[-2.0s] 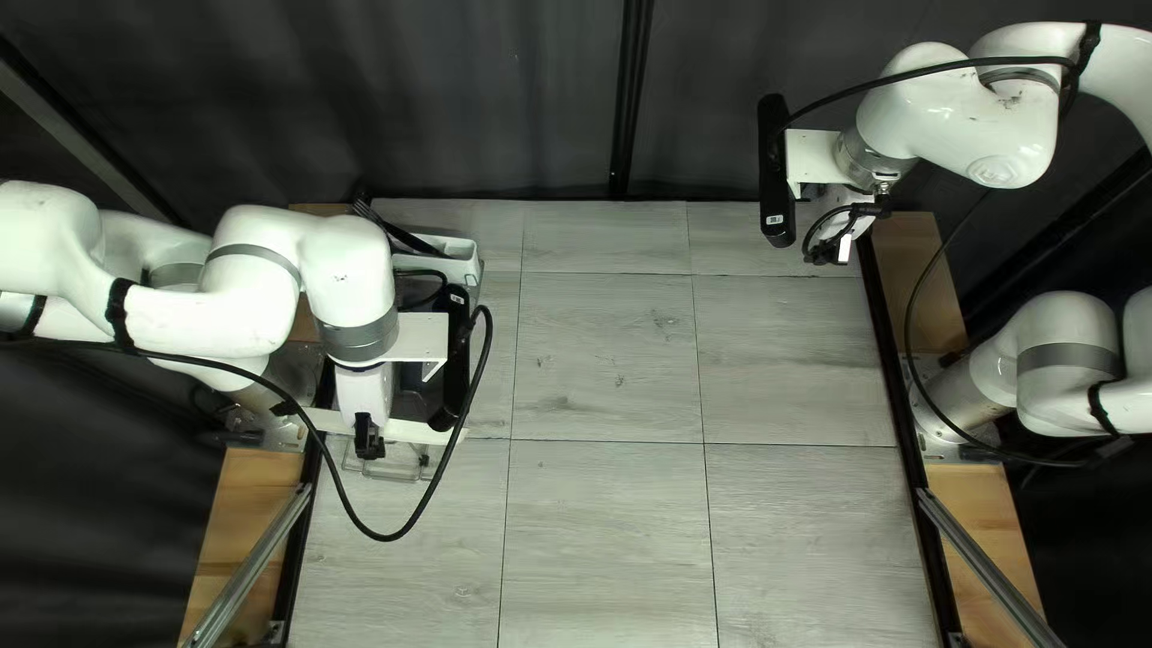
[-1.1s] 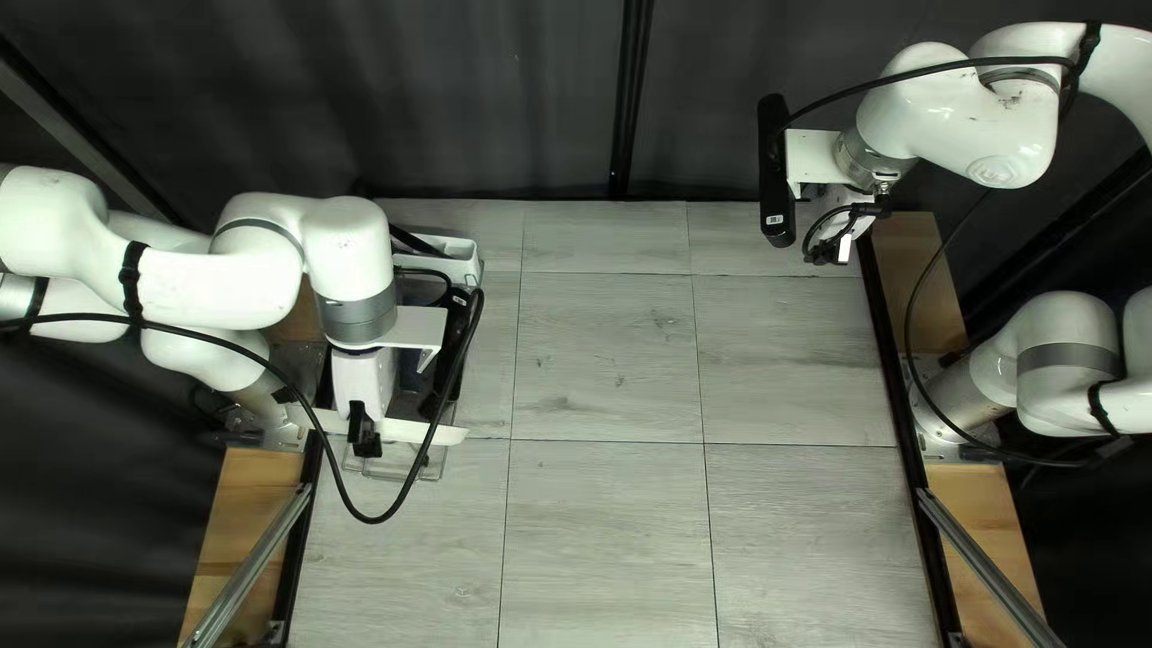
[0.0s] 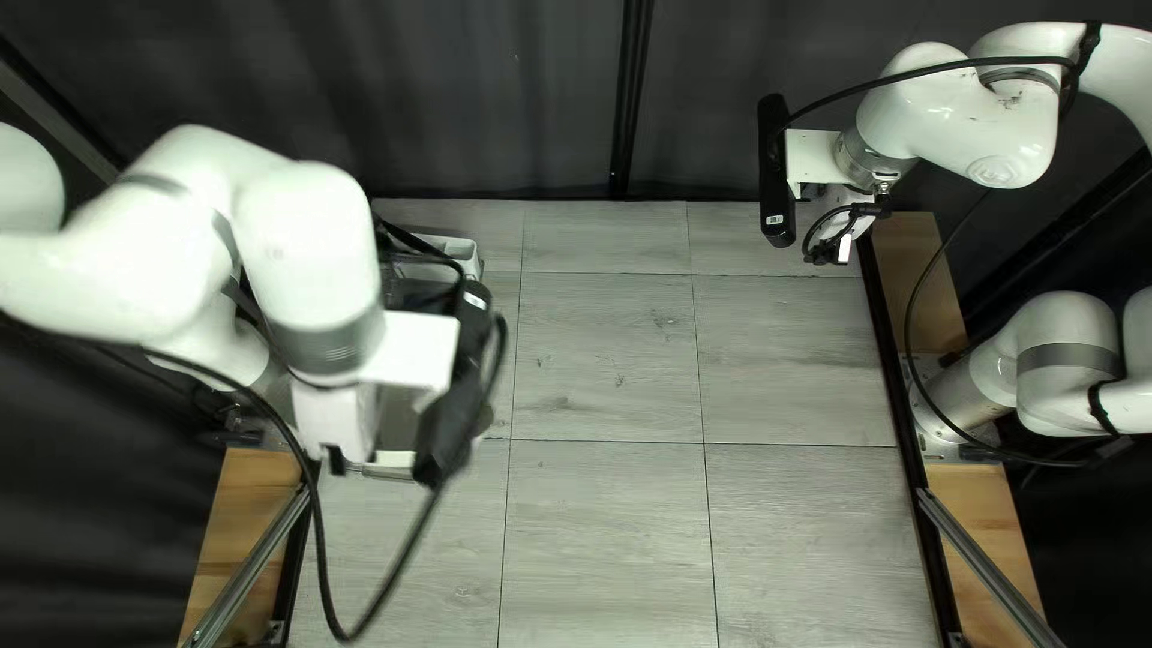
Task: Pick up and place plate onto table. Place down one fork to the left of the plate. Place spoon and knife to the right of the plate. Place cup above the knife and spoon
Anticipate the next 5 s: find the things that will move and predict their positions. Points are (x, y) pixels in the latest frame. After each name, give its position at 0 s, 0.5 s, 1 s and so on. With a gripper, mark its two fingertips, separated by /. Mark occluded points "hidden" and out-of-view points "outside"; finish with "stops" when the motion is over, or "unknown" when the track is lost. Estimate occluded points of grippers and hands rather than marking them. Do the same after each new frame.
cream plate: (396, 421) (514, 411) (578, 423) (644, 405) (655, 384) stops
robot's left gripper: (365, 449)/(365, 449) (507, 459)/(507, 459) (568, 469)/(568, 469) (620, 454)/(620, 454) (628, 438)/(628, 438) (635, 418)/(616, 474) (591, 389)/(569, 452) (518, 329)/(497, 393) (412, 226)/(412, 290) (388, 201)/(392, 260) (392, 200)/(394, 256)

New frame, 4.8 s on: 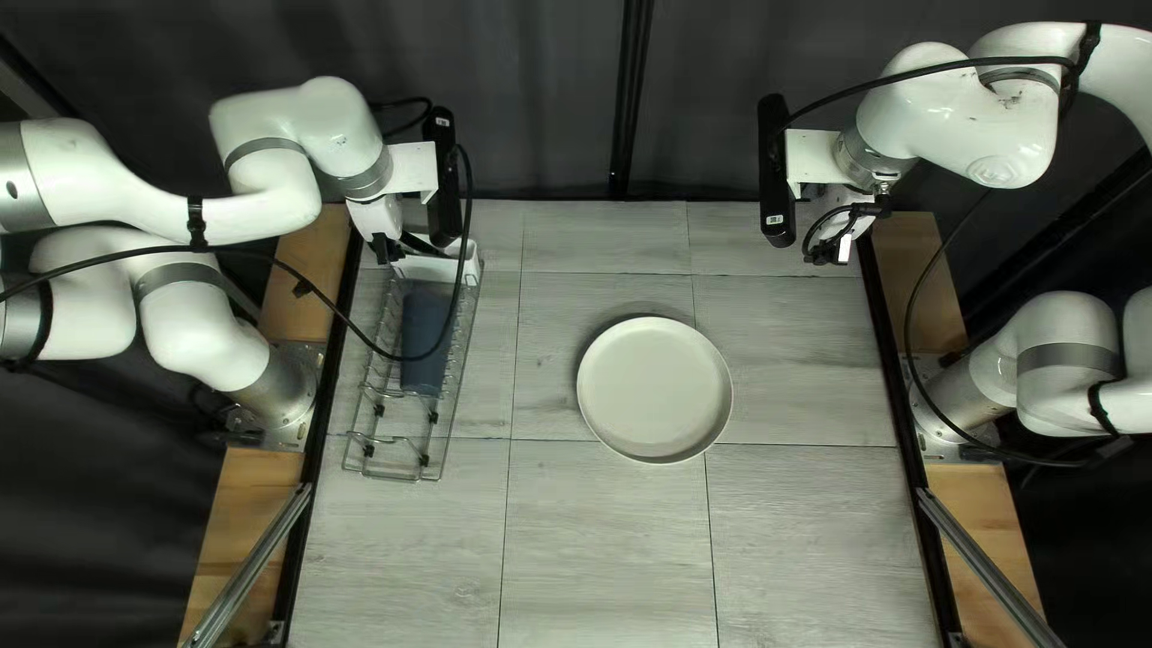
black knife: (405, 236) (409, 239) (410, 234) (439, 248) (507, 290) (538, 304) (532, 284) stops
robot's left gripper: (391, 198)/(393, 255) (395, 237)/(395, 237) (386, 232)/(386, 232) (385, 226)/(385, 226) (477, 285)/(477, 285) (509, 302)/(509, 302) (486, 262)/(486, 262) stops
robot's right gripper: (815, 255)/(812, 193) (815, 255)/(812, 193) (815, 255)/(812, 193) (815, 255)/(812, 193) (815, 255)/(812, 193) (815, 255)/(812, 193) (815, 255)/(812, 193) (788, 286)/(786, 224) (728, 305)/(730, 241) (689, 320)/(698, 258) (617, 328)/(626, 267)

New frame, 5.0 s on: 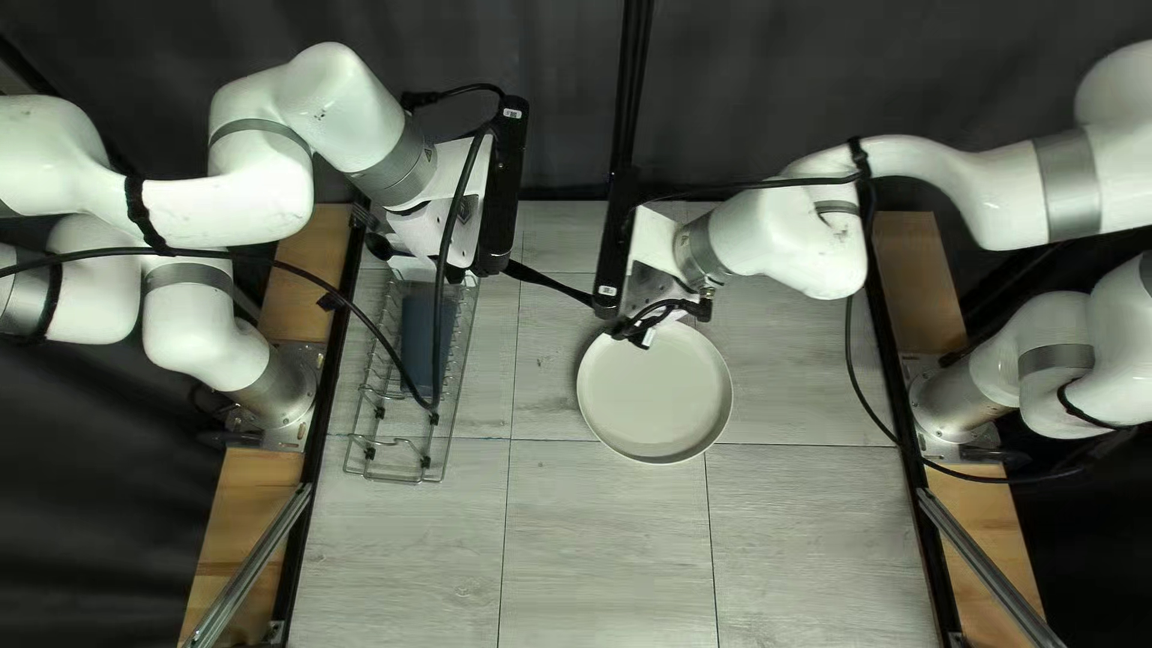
black knife: (531, 275) (531, 275) (531, 275) (535, 281) (618, 284) (684, 309) (725, 321) (751, 341) (765, 362) (768, 378) (762, 381)
robot's left gripper: (486, 262)/(486, 262) (486, 262)/(486, 262) (486, 262)/(486, 262) (486, 225)/(476, 291) stops
robot's right gripper: (613, 328)/(622, 267) (590, 333)/(599, 270) (579, 302)/(579, 302) (580, 303)/(580, 303) (658, 298)/(658, 298) (748, 338)/(748, 338) (757, 353)/(757, 353) (767, 375)/(767, 375) (781, 413)/(781, 413) (774, 420)/(774, 420) (743, 416)/(799, 413)

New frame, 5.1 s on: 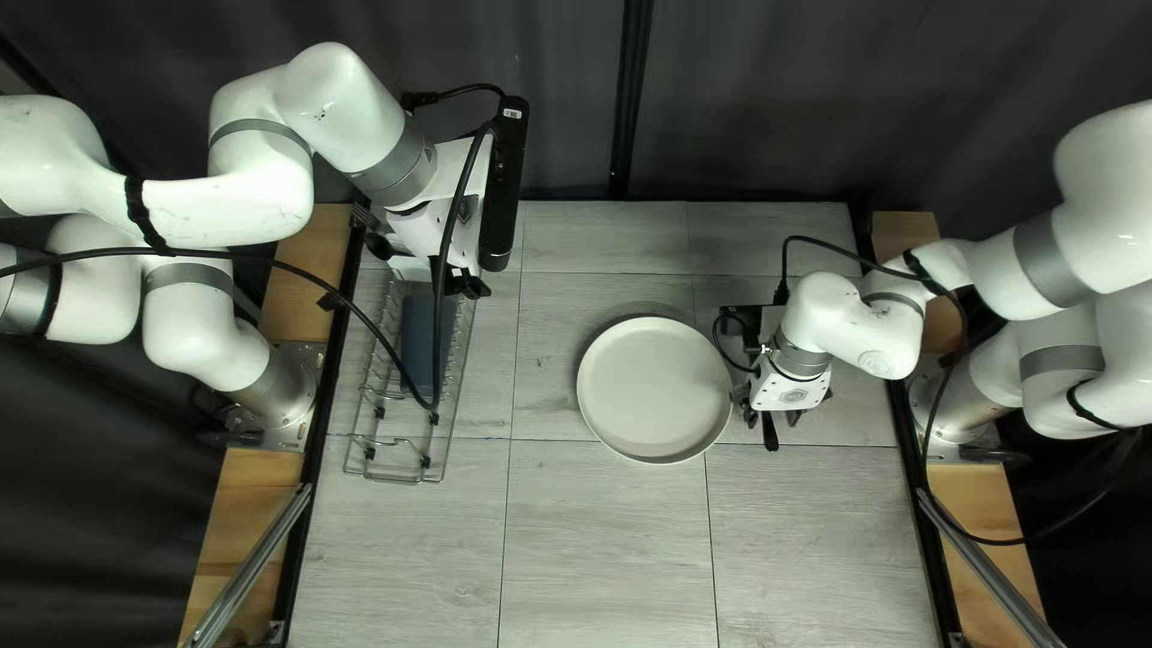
black spoon: (403, 250) (403, 250) (403, 250) (403, 250) (403, 250) (403, 250) (403, 250) (402, 251) (398, 246) (409, 221) (455, 211)
robot's left gripper: (486, 225)/(476, 291) (486, 225)/(476, 291) (486, 225)/(476, 291) (469, 210)/(461, 277) (396, 190)/(386, 251) (382, 202)/(380, 258) (378, 208)/(379, 261) (371, 227)/(374, 261) (371, 243)/(371, 243) (368, 197)/(368, 197) (436, 202)/(436, 202)
robot's right gripper: (744, 414)/(800, 411) (759, 409)/(818, 387) (776, 407)/(828, 372) (791, 406)/(832, 359) stops

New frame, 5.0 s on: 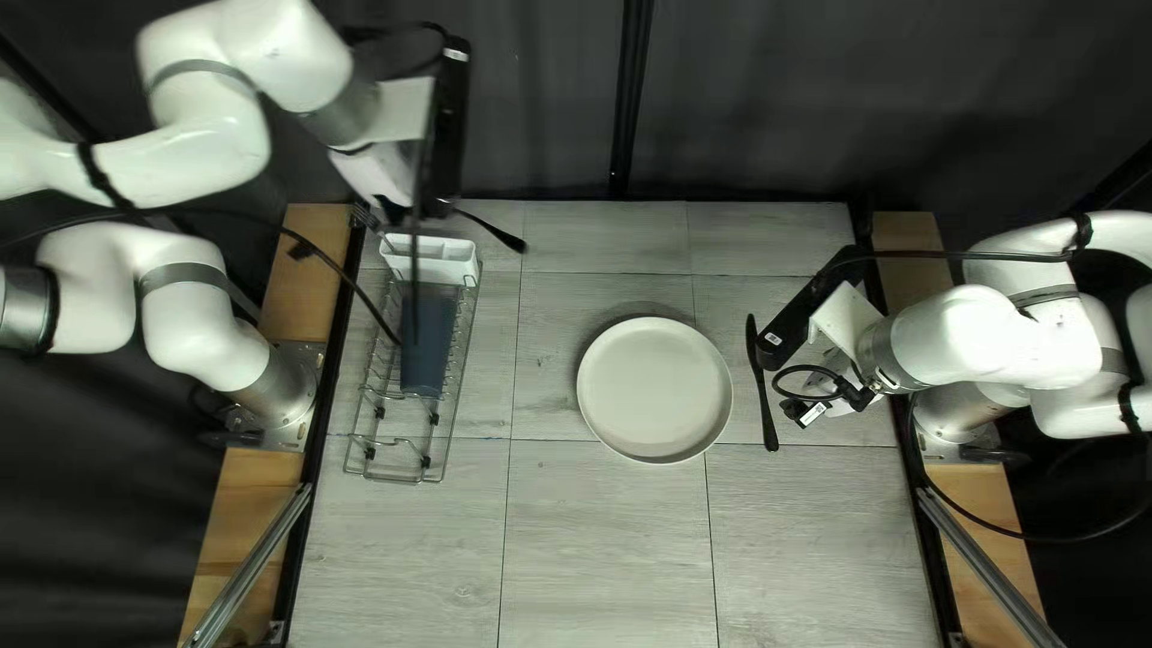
black spoon: (455, 211) (535, 261) (583, 306) (588, 316) (590, 320) (590, 320) (590, 320) (590, 320) (607, 324) (658, 334) (709, 345)
robot's left gripper: (434, 202)/(434, 202) (509, 245)/(509, 245) (555, 291)/(555, 291) (559, 300)/(559, 300) (559, 300)/(559, 300) (559, 300)/(559, 300) (559, 300)/(559, 300) (559, 300)/(559, 300) (559, 300)/(559, 300) (567, 264)/(544, 328) (567, 264)/(544, 328)
robot's right gripper: (791, 406)/(832, 359) (791, 406)/(832, 359) (791, 406)/(832, 359) (761, 408)/(797, 358) (690, 391)/(717, 333) (636, 393)/(657, 331) (623, 387)/(645, 325) (621, 385)/(643, 323) (617, 346)/(617, 346) (621, 347)/(621, 347) (724, 357)/(724, 357)

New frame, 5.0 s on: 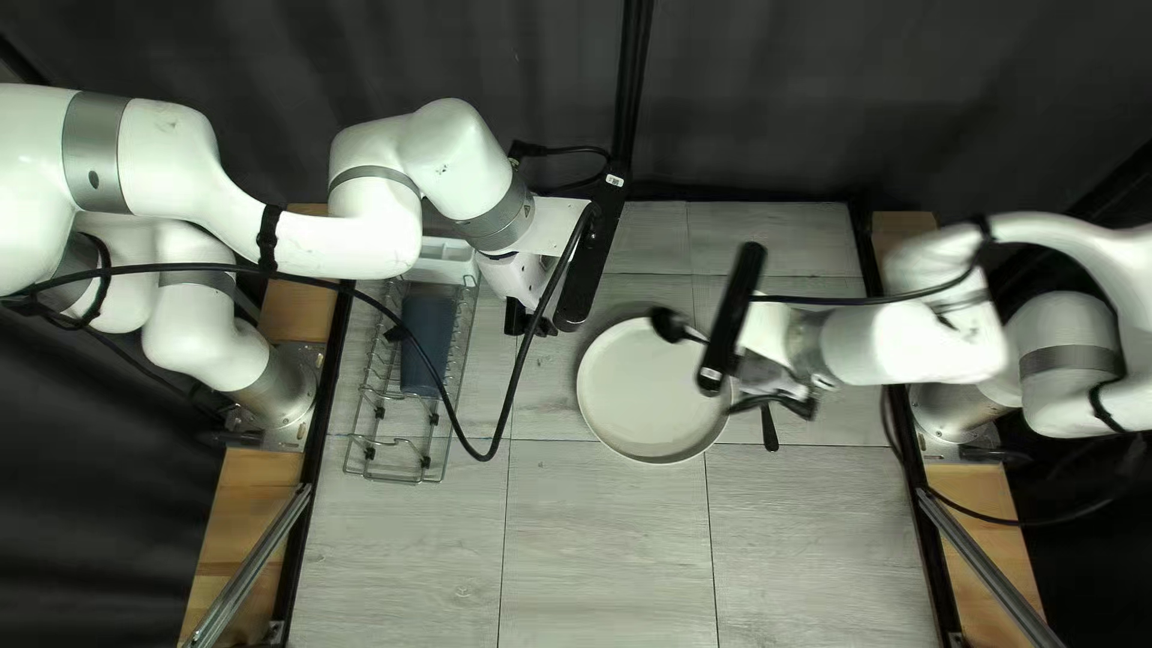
black spoon: (713, 346) (756, 365) (777, 366) (798, 374) stops
robot's left gripper: (567, 264)/(544, 328) (567, 264)/(544, 328) (567, 264)/(544, 328) (567, 264)/(544, 328) (567, 264)/(544, 328) (567, 264)/(544, 328) (567, 264)/(544, 328) (559, 254)/(538, 320) (491, 173)/(471, 244) (445, 134)/(423, 198) (419, 149)/(398, 204)
robot's right gripper: (740, 361)/(740, 361) (785, 386)/(785, 386) (800, 383)/(800, 383) (812, 393)/(812, 393) (808, 398)/(808, 398) (782, 400)/(836, 395) (789, 387)/(847, 373) (798, 380)/(851, 353) (817, 352)/(863, 316) stops

